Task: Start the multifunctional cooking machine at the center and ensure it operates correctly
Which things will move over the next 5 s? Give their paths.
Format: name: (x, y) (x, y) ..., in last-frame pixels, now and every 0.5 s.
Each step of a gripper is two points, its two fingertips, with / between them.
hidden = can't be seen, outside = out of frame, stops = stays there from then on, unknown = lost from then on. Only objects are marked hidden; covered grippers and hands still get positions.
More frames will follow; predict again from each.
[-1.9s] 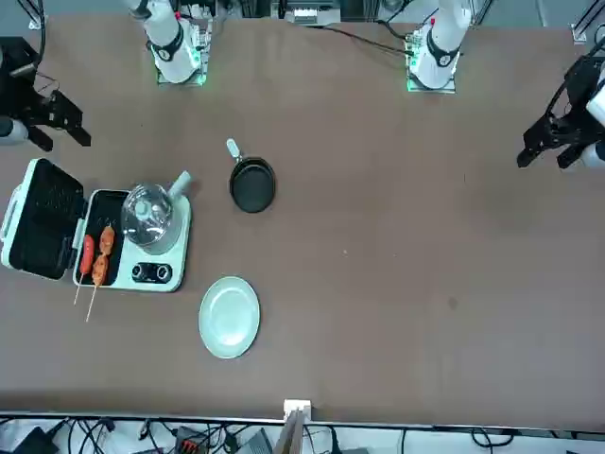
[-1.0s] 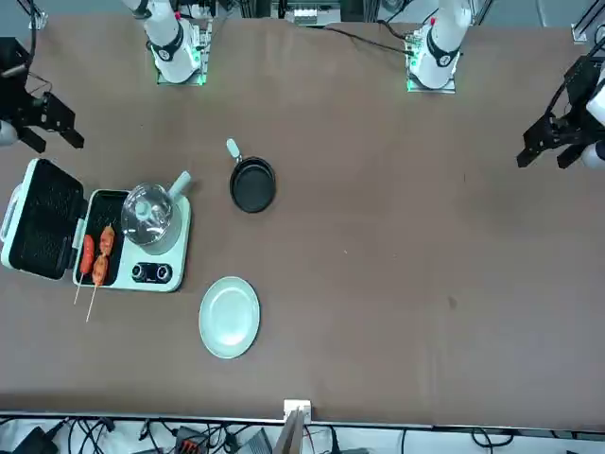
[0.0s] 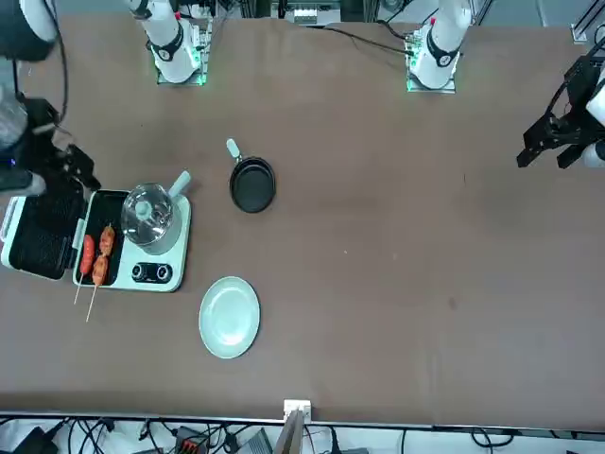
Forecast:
left gripper: (66, 192)/(99, 188) (91, 208)/(120, 202) (115, 227)/(140, 219) (137, 246)/(158, 238) (145, 257)/(165, 249) (149, 265)/(168, 257) (153, 273)/(170, 265) stops

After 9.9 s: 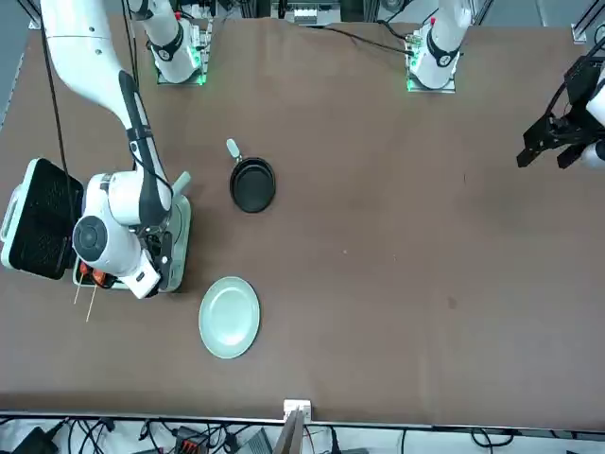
left gripper: (163, 277)/(164, 268) (163, 277)/(163, 268) (164, 278)/(163, 267) (164, 280)/(162, 265) (163, 282)/(161, 262) (159, 281)/(157, 260) (145, 273)/(147, 251) (125, 255)/(139, 236) (107, 236)/(130, 220) (90, 214)/(118, 201) (73, 191)/(106, 183)

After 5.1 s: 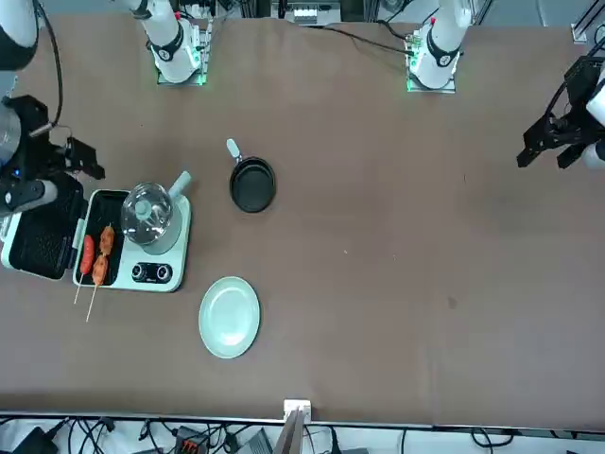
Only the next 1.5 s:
left gripper: (69, 185)/(103, 178) (59, 178)/(94, 172) (49, 170)/(86, 166) (43, 166)/(81, 164)

